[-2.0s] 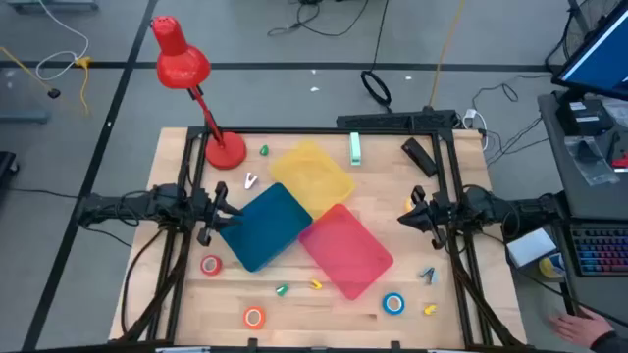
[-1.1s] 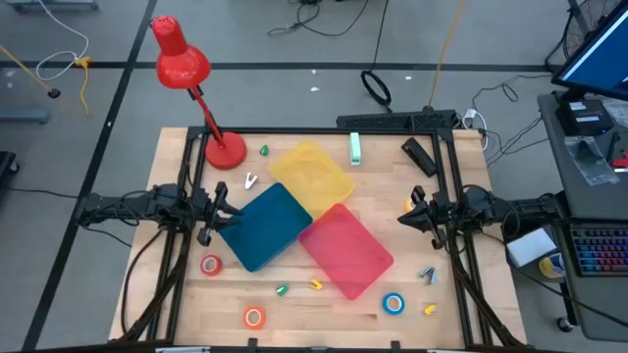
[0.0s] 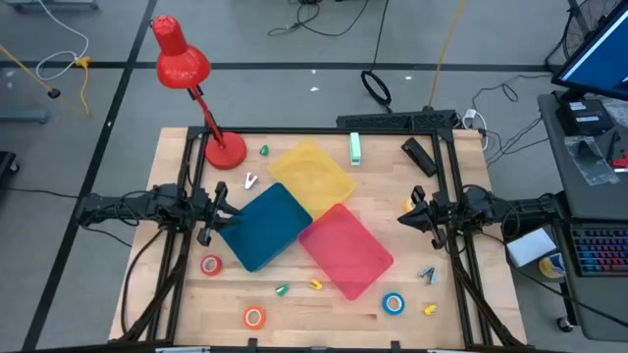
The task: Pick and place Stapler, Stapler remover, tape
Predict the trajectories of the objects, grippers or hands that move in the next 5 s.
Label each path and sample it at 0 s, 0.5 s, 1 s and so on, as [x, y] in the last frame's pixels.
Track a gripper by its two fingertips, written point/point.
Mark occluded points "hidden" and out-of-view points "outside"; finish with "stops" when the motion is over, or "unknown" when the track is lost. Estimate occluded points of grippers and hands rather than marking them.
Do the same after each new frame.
robot's right gripper: [397, 221]/[397, 221] [403, 216]/[403, 216] [411, 180]/[411, 180] [398, 161]/[398, 161] [401, 136]/[401, 136] [402, 156]/[402, 156] [404, 156]/[405, 156] [404, 156]/[414, 152] [411, 157]/[425, 153] stops

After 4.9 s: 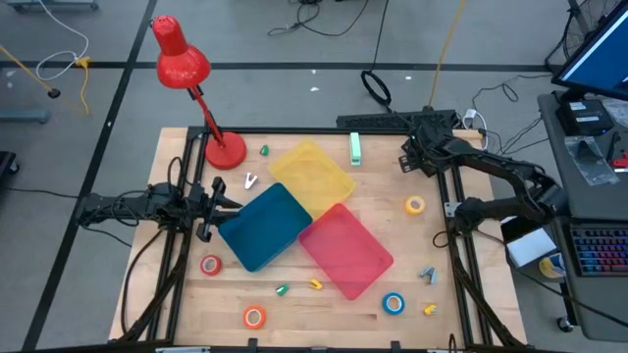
black stapler: [419, 157] [419, 157] [419, 157] [417, 152] [403, 150] [370, 156] [325, 165] [309, 176] [308, 182] [310, 186] [310, 187]
robot's left gripper: [242, 207]/[240, 214] [242, 207]/[240, 214] [242, 207]/[240, 214] [241, 207]/[238, 212] [224, 189]/[220, 195] [223, 169]/[220, 173] [232, 169]/[230, 172] [260, 168]/[261, 173] [290, 178]/[292, 184] [303, 186]/[305, 193] [303, 182]/[306, 188]
robot's right gripper: [414, 159]/[428, 154] [414, 158]/[428, 154] [415, 162]/[426, 159] [416, 161]/[422, 158] [407, 152]/[413, 148] [373, 164]/[377, 158] [331, 169]/[332, 160] [317, 177]/[317, 168] [324, 186]/[322, 179] stops

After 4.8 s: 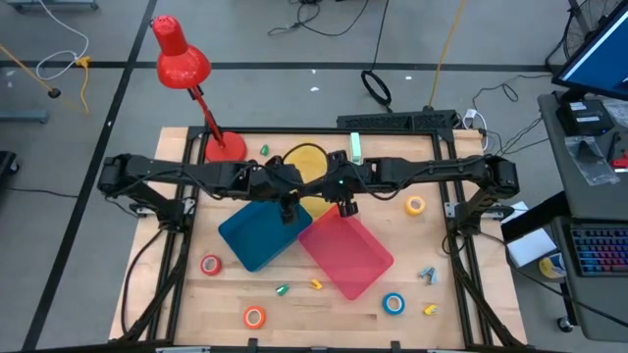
black stapler: [310, 187] [309, 187] [309, 187] [307, 185] [306, 184] [303, 183] [292, 189] [273, 206] [269, 215] stops
robot's left gripper: [304, 185]/[306, 192] [304, 180]/[308, 190] [307, 178]/[311, 193] [310, 173]/[314, 188] [311, 176]/[313, 186] [306, 176]/[309, 185] [279, 181]/[284, 189] [264, 203]/[270, 210] [262, 214]/[268, 220] [262, 210]/[268, 216] [259, 209]/[267, 217]
robot's right gripper: [327, 188]/[326, 180] [327, 189]/[326, 180] [325, 188]/[323, 180] [320, 188]/[319, 180] [319, 188]/[318, 180] [319, 190]/[320, 171] [325, 183]/[327, 163] [337, 168]/[340, 149] [342, 161]/[346, 141] stops

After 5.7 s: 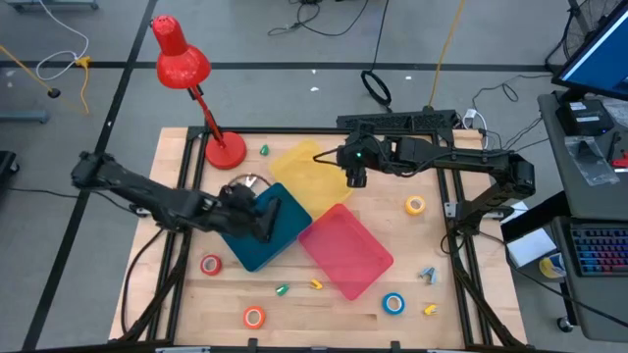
mint green stapler: hidden [355, 148] [355, 148] [355, 148] [355, 148] [355, 148] [358, 149] [358, 133] [349, 130] [334, 159] [333, 171]
robot's left gripper: [261, 201]/[268, 208] [248, 182]/[254, 187] [248, 181]/[254, 187] [248, 181]/[254, 187] [248, 180]/[254, 188] [248, 180]/[254, 188] [248, 180]/[254, 188] [248, 180]/[254, 188] [259, 173]/[265, 182] [291, 167]/[297, 179] [313, 163]/[318, 177]
robot's right gripper: [344, 159]/[347, 139] [344, 129]/[359, 119] [347, 131]/[363, 125] [348, 140]/[363, 135] [347, 147]/[362, 143] [349, 150]/[362, 146] [353, 149]/[359, 147] [355, 135]/[361, 133] [350, 132]/[355, 128] [336, 167]/[337, 159] [337, 178]/[338, 170]

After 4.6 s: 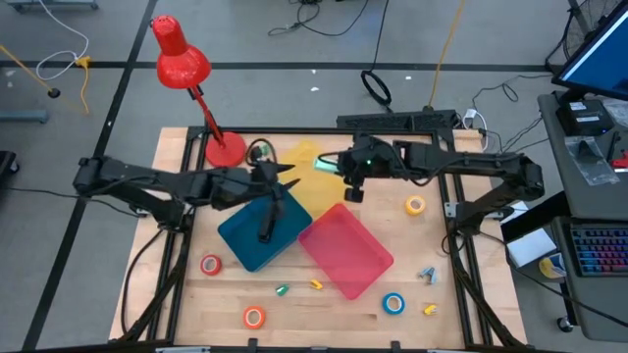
mint green stapler: [331, 167] [333, 172] [333, 176] [327, 180] [324, 182] [323, 183] [323, 184] [316, 193] hidden hidden [283, 216]
robot's left gripper: [297, 165]/[303, 177] [317, 163]/[321, 178] [329, 164]/[332, 181] [326, 169]/[328, 186] [326, 176]/[327, 192] [328, 181]/[328, 192] [324, 184]/[325, 193] [308, 189]/[310, 197] [274, 204]/[278, 211] [276, 210]/[282, 214] [280, 215]/[287, 218]
robot's right gripper: [335, 171]/[336, 163] [339, 179]/[339, 171] [338, 184]/[338, 176] [331, 191]/[331, 183] [326, 187]/[327, 179] [328, 189]/[329, 182] [328, 192]/[329, 182] [330, 186]/[332, 174] [333, 182]/[336, 169] stops

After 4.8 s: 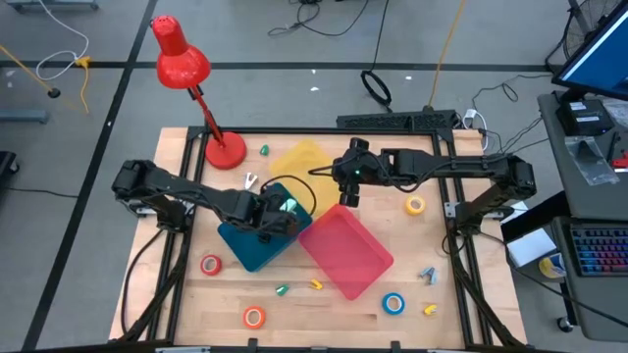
mint green stapler: [281, 213] [286, 222] stops
robot's left gripper: [279, 213]/[287, 216] [282, 219]/[289, 222] [280, 219]/[290, 222] [276, 220]/[286, 224] [255, 220]/[263, 223] [224, 226]/[231, 229] [222, 216]/[229, 219] [249, 170]/[255, 174] [260, 132]/[266, 136] [260, 136]/[270, 142] [261, 144]/[272, 150]
robot's right gripper: [334, 178]/[337, 165] [334, 178]/[337, 165] [334, 178]/[337, 165] [334, 178]/[337, 165] [336, 178]/[338, 165] [337, 177]/[339, 164] [348, 171]/[350, 158] [366, 162]/[371, 149] [378, 151]/[385, 139] stops

